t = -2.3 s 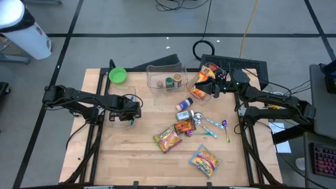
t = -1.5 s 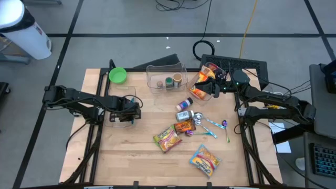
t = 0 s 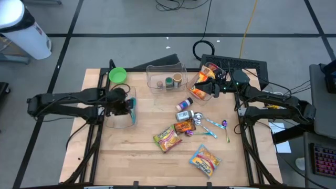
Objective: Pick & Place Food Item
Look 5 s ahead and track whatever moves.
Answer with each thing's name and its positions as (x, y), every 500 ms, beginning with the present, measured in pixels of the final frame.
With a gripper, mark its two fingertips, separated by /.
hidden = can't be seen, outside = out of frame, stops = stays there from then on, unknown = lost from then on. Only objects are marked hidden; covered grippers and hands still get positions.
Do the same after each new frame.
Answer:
spoon with blue patterned handle: (209, 121) (209, 121) (209, 121) (209, 121) (209, 121) (209, 121) (209, 121) (209, 121) (208, 120) (209, 119) (202, 115)
robot's left gripper: (128, 114)/(132, 113) (144, 83)/(144, 84) (153, 72)/(152, 74) (171, 91)/(171, 94) (167, 98)/(167, 101) stops
robot's right gripper: (196, 86)/(195, 84) (196, 86)/(195, 84) (194, 87)/(193, 85) (194, 86)/(193, 83) (189, 108)/(189, 102) (206, 122)/(209, 117) (204, 120)/(208, 116) (202, 118)/(205, 114) (204, 119)/(207, 115) (205, 118)/(206, 117) (200, 114)/(200, 114)

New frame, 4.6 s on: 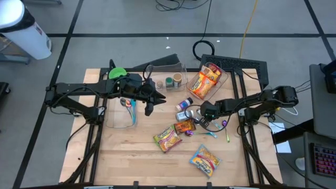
spoon with blue patterned handle: (209, 119) (200, 112) (194, 94) (187, 94) (189, 92) (189, 91) stops
robot's left gripper: (166, 98)/(166, 102) (166, 98)/(166, 101) (170, 99)/(171, 102) (182, 108)/(181, 110) (185, 105)/(184, 107) (185, 102)/(184, 104) (186, 103)/(184, 106) (186, 98)/(185, 100) (186, 96)/(185, 99) (186, 98)/(185, 101) (186, 98)/(185, 103)
robot's right gripper: (205, 117)/(205, 117) (196, 109)/(196, 109) (192, 89)/(193, 89) (187, 89)/(186, 89) (189, 88)/(189, 88) (189, 87)/(189, 87) (189, 85)/(189, 84) (189, 86)/(189, 85) (189, 85)/(189, 85) (189, 84)/(189, 84) (186, 85)/(186, 85)

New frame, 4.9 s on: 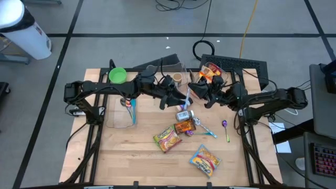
spoon with blue patterned handle: (189, 89) (187, 88) (186, 87) (185, 85) (170, 76) (136, 67) (117, 77) (122, 93) (125, 104) (128, 105) (130, 104)
robot's left gripper: (187, 98)/(185, 103) (186, 98)/(185, 103) (186, 99)/(186, 100) (186, 98)/(186, 99) (174, 87)/(174, 88) (141, 78)/(141, 79) (116, 91)/(118, 92) (121, 105)/(123, 105) (123, 116)/(125, 116) (126, 116)/(128, 115) (128, 112)/(130, 112)
robot's right gripper: (188, 84)/(188, 84) (185, 85)/(185, 84) (185, 84)/(185, 84) (186, 84)/(185, 82) (194, 78)/(192, 74) (200, 71)/(199, 67) (196, 70)/(195, 66) (193, 81)/(191, 77) (191, 89)/(188, 86) stops

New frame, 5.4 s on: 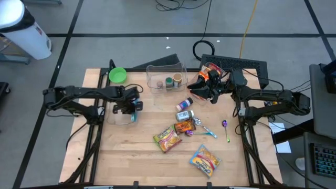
robot's left gripper: (133, 114)/(134, 114) (132, 115)/(134, 115) (131, 115)/(134, 114) (132, 115)/(136, 114) (131, 103)/(136, 102) (144, 85)/(147, 85) (146, 85)/(150, 84) (147, 86)/(150, 87) (151, 91)/(153, 93) (156, 100)/(157, 104) (163, 109)/(163, 114)

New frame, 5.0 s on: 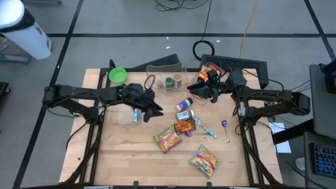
spoon with blue patterned handle: (205, 128) (205, 128) (205, 128) (205, 128) (205, 128) (205, 128) (205, 127) (206, 127) (201, 104) (190, 87) (183, 86)
robot's left gripper: (163, 109)/(163, 114) (165, 111)/(166, 117) (165, 109)/(166, 114) (165, 105)/(166, 110) (165, 105)/(166, 110) (165, 105)/(166, 110) (165, 105)/(166, 110) (165, 105)/(166, 110) (165, 105)/(166, 110) (172, 97)/(172, 103) (172, 91)/(175, 97)
robot's right gripper: (190, 91)/(187, 88) (191, 88)/(188, 85) (202, 90)/(195, 85) (189, 112)/(188, 104) (194, 126)/(195, 121) (202, 127)/(205, 123) (202, 129)/(205, 125) (205, 127)/(205, 126) (191, 107)/(191, 107) (189, 84)/(190, 84) (176, 85)/(176, 85)

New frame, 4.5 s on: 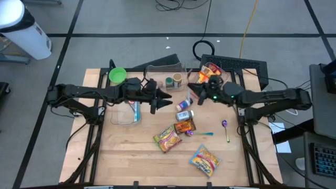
spoon with blue patterned handle: (189, 87) (182, 86) (176, 85) (175, 85) (172, 84) (170, 92) (172, 96) (174, 97) (173, 97) (173, 96) (176, 91)
robot's left gripper: (172, 97)/(172, 102) (172, 91)/(175, 97) (175, 89)/(178, 95) (176, 91)/(177, 92) (176, 92)/(176, 93) (170, 101)/(170, 102) (172, 109)/(172, 109) (172, 110)/(171, 110) (172, 109)/(171, 110) (175, 105)/(174, 106) (177, 83)/(176, 88)
robot's right gripper: (188, 84)/(188, 84) (176, 85)/(176, 85) (174, 83)/(174, 83) (174, 83)/(174, 83) (177, 85)/(176, 82) (187, 80)/(184, 75) (186, 83)/(183, 78) (185, 84)/(182, 79) (181, 87)/(179, 84) (177, 84)/(177, 84) (182, 76)/(182, 76)

